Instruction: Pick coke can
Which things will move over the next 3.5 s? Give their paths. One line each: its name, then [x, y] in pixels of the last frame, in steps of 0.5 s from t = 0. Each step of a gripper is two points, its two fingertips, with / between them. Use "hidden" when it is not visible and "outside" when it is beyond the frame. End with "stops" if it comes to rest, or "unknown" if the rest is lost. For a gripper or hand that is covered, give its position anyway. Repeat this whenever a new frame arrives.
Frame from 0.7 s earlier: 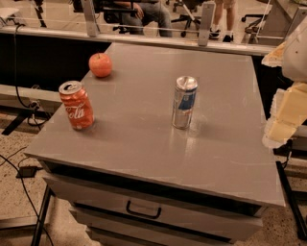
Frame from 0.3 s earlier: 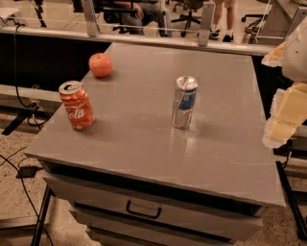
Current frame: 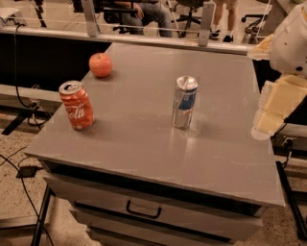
robot gripper: [259, 136]/[249, 55] [213, 114]/[197, 37] [165, 100]/[147, 29] [127, 102]/[115, 38] [100, 106]/[95, 46] [78, 112]/[80, 54] [64, 120]/[70, 65] [63, 113]/[70, 83]

